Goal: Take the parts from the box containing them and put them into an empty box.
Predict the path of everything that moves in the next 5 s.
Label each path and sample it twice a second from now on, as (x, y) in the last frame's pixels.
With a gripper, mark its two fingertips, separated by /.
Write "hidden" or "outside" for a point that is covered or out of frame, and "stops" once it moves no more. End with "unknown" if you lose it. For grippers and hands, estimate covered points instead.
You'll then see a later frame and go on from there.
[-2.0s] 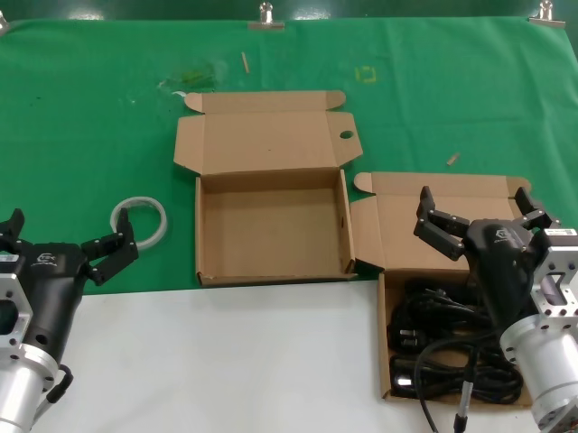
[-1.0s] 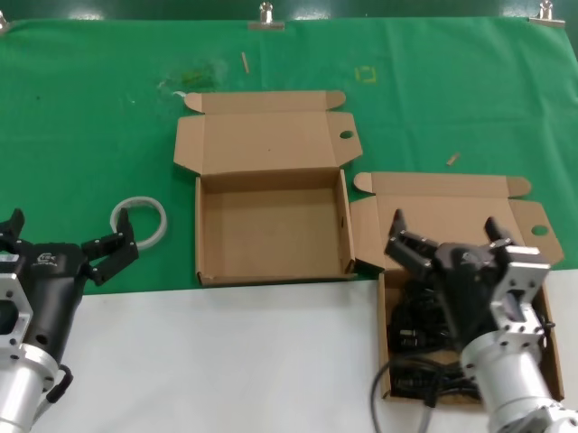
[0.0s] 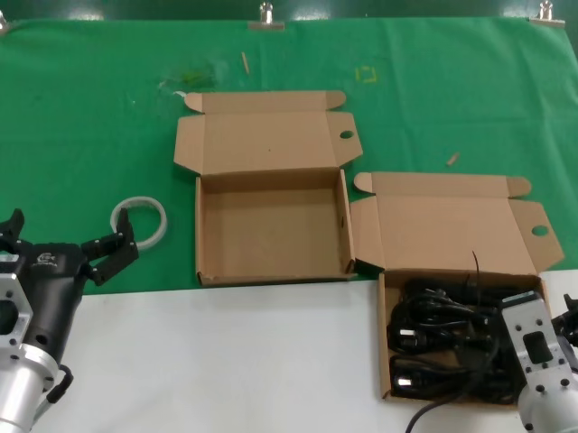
bundled black power cord: (470, 309) (470, 309) (470, 309) (470, 309) (471, 303) (468, 281) (465, 259) (445, 231) (355, 186) (265, 178) (256, 190)
robot's right gripper: (471, 324)/(564, 298) (475, 326)/(560, 288) (454, 327)/(534, 289) (453, 325)/(526, 290) (479, 325)/(529, 302) (493, 317)/(514, 307) (510, 295)/(522, 290) (472, 245)/(484, 239) (391, 200)/(400, 193) (299, 187)/(307, 180) (266, 200)/(275, 193)

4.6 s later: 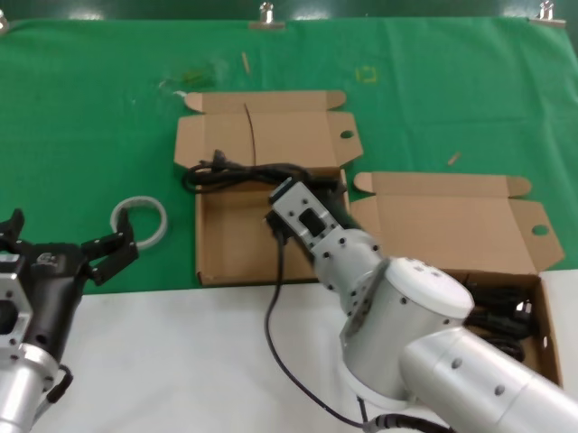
bundled black power cord: (247, 176) (258, 193) (269, 210) (269, 210) (289, 188) (285, 211) (281, 235) stops
robot's right gripper: (282, 187)/(290, 179) (273, 206)/(281, 198) (304, 225)/(312, 219) (305, 223)/(314, 217) (321, 202)/(335, 195) (341, 186)/(380, 175) (366, 178)/(431, 169) (395, 181)/(482, 177) (427, 189)/(518, 190) stops

